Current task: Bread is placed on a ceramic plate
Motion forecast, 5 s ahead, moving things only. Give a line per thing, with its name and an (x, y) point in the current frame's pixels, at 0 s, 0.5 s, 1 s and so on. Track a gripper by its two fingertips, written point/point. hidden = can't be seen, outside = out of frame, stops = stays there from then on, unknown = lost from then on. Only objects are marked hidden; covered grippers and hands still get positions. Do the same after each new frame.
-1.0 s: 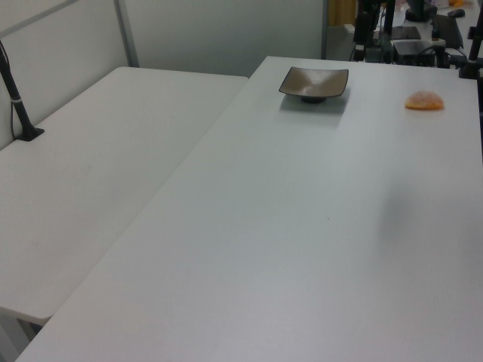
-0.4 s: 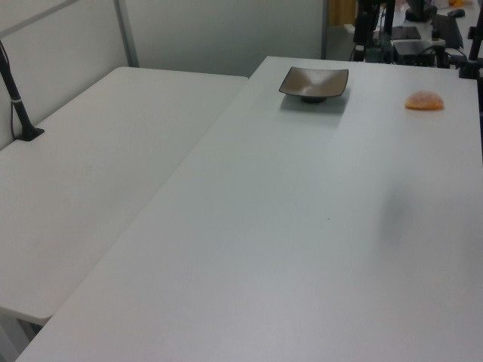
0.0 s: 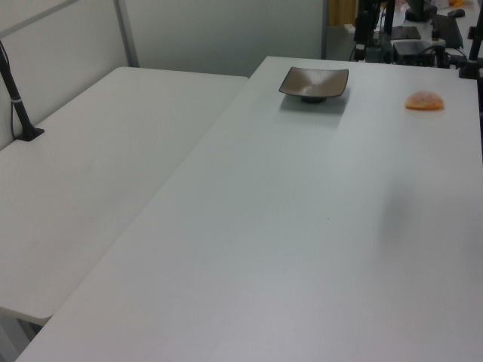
orange bread roll: (424, 100) (424, 100) (424, 100) (424, 100) (424, 100) (424, 100) (424, 100) (424, 100) (424, 92) (410, 72) (376, 58)
black robot gripper: (359, 60)/(361, 42) (382, 61)/(381, 44) (408, 46)/(405, 33) (420, 53)/(416, 40) (433, 79)/(427, 65) (427, 97)/(421, 81) (429, 105)/(422, 89) (428, 105)/(424, 94) (427, 97)/(424, 87) (413, 77)/(410, 68) (378, 64)/(377, 55)

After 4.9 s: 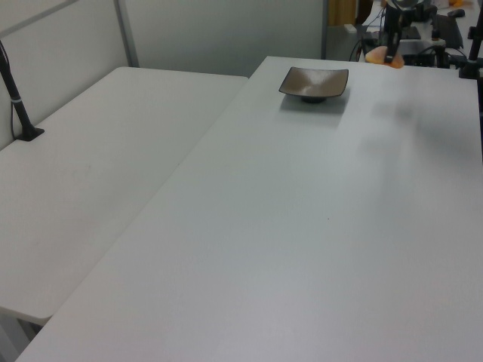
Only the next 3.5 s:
orange bread roll: (385, 57) (343, 62) (317, 77) (311, 81) stops
black robot gripper: (387, 63)/(386, 54) (344, 67)/(346, 58) (318, 81)/(320, 73) (311, 89)/(314, 80) (309, 92)/(315, 77) (308, 78)/(314, 64) (315, 47)/(320, 35) (347, 28)/(348, 16)

